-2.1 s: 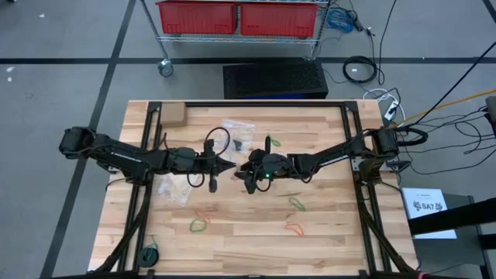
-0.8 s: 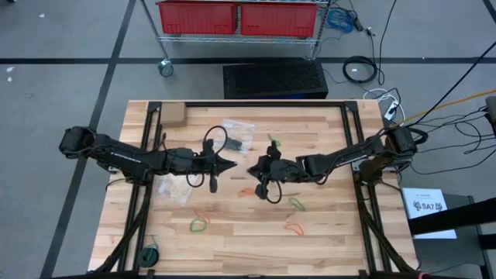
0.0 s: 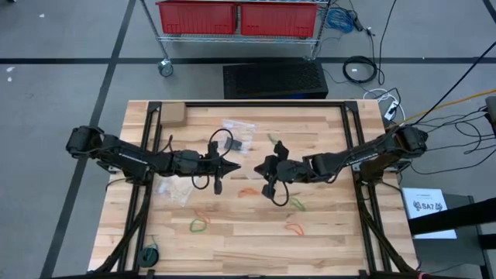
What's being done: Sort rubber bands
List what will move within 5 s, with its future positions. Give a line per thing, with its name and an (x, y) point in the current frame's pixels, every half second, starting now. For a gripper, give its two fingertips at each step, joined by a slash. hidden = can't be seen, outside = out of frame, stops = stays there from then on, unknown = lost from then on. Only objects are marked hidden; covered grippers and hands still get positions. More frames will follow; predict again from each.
clear plastic bag: (246, 172) (246, 172) (246, 172) (244, 171) (242, 169) (241, 165) (240, 161) (241, 160) (246, 172) (250, 174) (254, 177)
robot's right gripper: (254, 169)/(254, 169) (254, 171)/(254, 171) (245, 168)/(246, 167) (233, 174)/(236, 166) (231, 169)/(232, 167) (231, 161)/(231, 161) (231, 154)/(231, 154) (221, 163)/(226, 151) (236, 181)/(240, 169) (258, 179)/(261, 166) (269, 193)/(271, 179)

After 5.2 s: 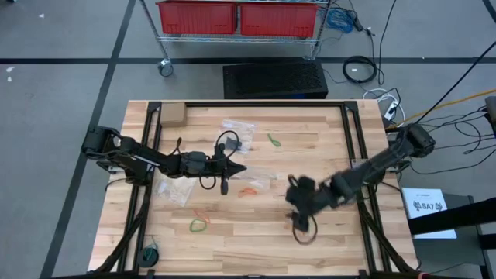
orange rubber band: (295, 229) hidden hidden hidden (263, 179) stops
robot's right gripper: (285, 215)/(288, 201) (295, 239)/(299, 226) (294, 230)/(296, 224) (283, 206)/(283, 206) (266, 175)/(266, 175) (265, 172)/(265, 172) (268, 169)/(268, 169) (266, 175)/(266, 175) (268, 172)/(268, 172) (268, 170)/(268, 170) (268, 177)/(268, 177)

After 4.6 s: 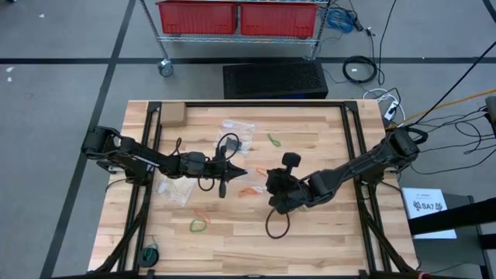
clear plastic bag: (255, 181) (255, 181) (255, 181) (254, 181) (254, 179) (252, 176) (251, 167) stops
orange rubber band: (263, 173) (263, 177) (261, 178) (259, 179) (256, 179) (254, 177) (253, 170) stops
orange rubber band: (247, 192) (247, 192) (247, 192) (247, 192) (247, 192) (247, 192) (247, 192) hidden hidden (260, 162) (254, 166)
robot's left gripper: (247, 172)/(247, 172) (247, 172)/(247, 172) (247, 172)/(247, 172) (247, 172)/(247, 172) (247, 172)/(247, 172) (247, 166)/(247, 166) (246, 159)/(246, 159) stops
robot's right gripper: (268, 170)/(268, 170) (267, 177)/(267, 177) (262, 175)/(262, 175) (255, 183)/(256, 180) (256, 183)/(259, 174) (259, 197)/(261, 183) (251, 202)/(253, 190) (250, 194)/(251, 190) (256, 195)/(256, 195) (264, 159)/(264, 159) (257, 168)/(257, 168)

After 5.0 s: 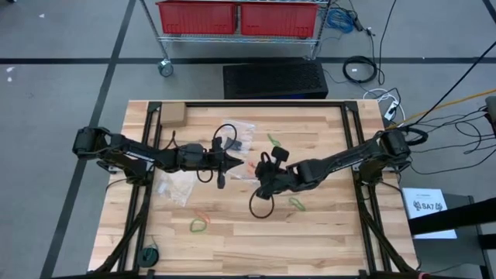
clear plastic bag: (248, 169) (246, 170) (246, 173) (241, 172) (237, 171) stops
orange rubber band: (251, 170) (250, 172) (247, 176) (243, 176) (239, 175) stops
orange rubber band: (254, 166) (253, 169) (249, 174) (244, 175) (240, 176) stops
robot's left gripper: (243, 162)/(243, 162) (243, 161)/(243, 161) (242, 161)/(242, 161) (227, 160)/(227, 160) (225, 165)/(225, 165) stops
robot's right gripper: (257, 168)/(257, 168) (252, 174)/(255, 168) (252, 182)/(256, 168) (233, 207)/(236, 193) (214, 223)/(215, 212) (199, 220)/(202, 209) (201, 213)/(203, 206) (208, 209)/(211, 202) (205, 216)/(207, 208) (205, 217)/(207, 210) (208, 214)/(208, 214)

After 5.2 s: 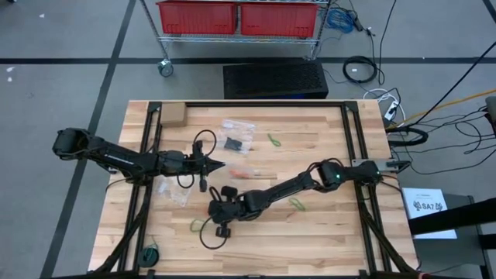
clear plastic bag: (236, 171) (236, 172) (236, 173) (236, 174) (236, 174) (236, 174) (236, 174) (235, 174) (234, 175) (231, 177) (228, 179)
robot's right gripper: (214, 214)/(214, 214) (239, 184)/(239, 184) (247, 173)/(247, 173) (251, 172)/(251, 172) (255, 171)/(255, 171) (249, 172)/(249, 172) (253, 170)/(253, 170) (251, 173)/(251, 173) (241, 172)/(241, 172) (233, 173)/(233, 173) (228, 179)/(229, 174)

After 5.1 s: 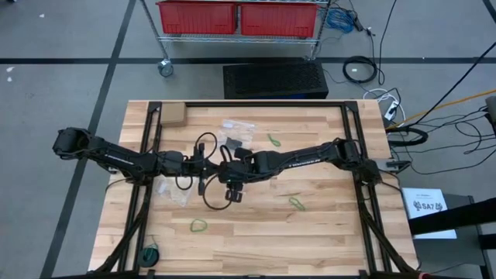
clear plastic bag: (228, 179) (234, 186) (240, 184) (237, 161) (237, 169) (238, 177) (239, 180) (240, 181) (237, 179) (234, 176) (236, 176)
orange rubber band: hidden (232, 190) (239, 182) (234, 159) (236, 163) (239, 168) (239, 170) (241, 171) (238, 171) (232, 170) (232, 170)
orange rubber band: hidden (233, 191) (240, 183) (235, 160) (237, 164) (239, 169) (240, 170) (242, 171) (238, 172) (232, 171) (232, 170)
orange rubber band: hidden (232, 188) (240, 181) (234, 157) (236, 162) (238, 166) (239, 168) (240, 169) (237, 169) (232, 168) (232, 168)
robot's left gripper: (225, 169)/(225, 169) (226, 170)/(226, 170) (224, 175)/(224, 175) (229, 165)/(229, 167) (230, 173)/(230, 173) (236, 172)/(236, 180) (216, 155)/(217, 158) (217, 165)/(217, 165) (218, 192)/(218, 193) (227, 200)/(227, 200) (226, 164)/(226, 164)
robot's right gripper: (228, 181)/(229, 173) (240, 185)/(241, 172) (257, 181)/(257, 168) (267, 177)/(267, 164) (274, 192)/(274, 180) (268, 216)/(268, 207) (264, 206)/(265, 204) (260, 204)/(260, 204) (263, 188)/(263, 188) (262, 170)/(262, 170) (242, 200)/(242, 200)

